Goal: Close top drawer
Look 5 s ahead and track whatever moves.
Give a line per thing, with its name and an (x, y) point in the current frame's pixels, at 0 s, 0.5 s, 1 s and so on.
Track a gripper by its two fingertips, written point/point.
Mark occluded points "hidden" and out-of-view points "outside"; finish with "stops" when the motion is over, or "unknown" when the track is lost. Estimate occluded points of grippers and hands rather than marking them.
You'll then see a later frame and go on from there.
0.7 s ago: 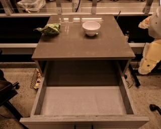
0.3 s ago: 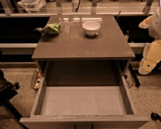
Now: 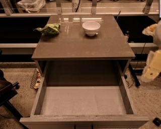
gray top drawer with black handle: (83, 95) (83, 95) (83, 95) (83, 95) (83, 95) (83, 94) (84, 89) (83, 86) (83, 79) (83, 73) (83, 72)
robot gripper with yellow fingers: (143, 32)/(144, 80) (145, 58)/(142, 98) outside outside outside (120, 127)/(121, 128) (113, 122)/(113, 127) (112, 115)/(111, 120) (109, 109)/(109, 113) (106, 102)/(105, 105) (99, 88)/(100, 90)

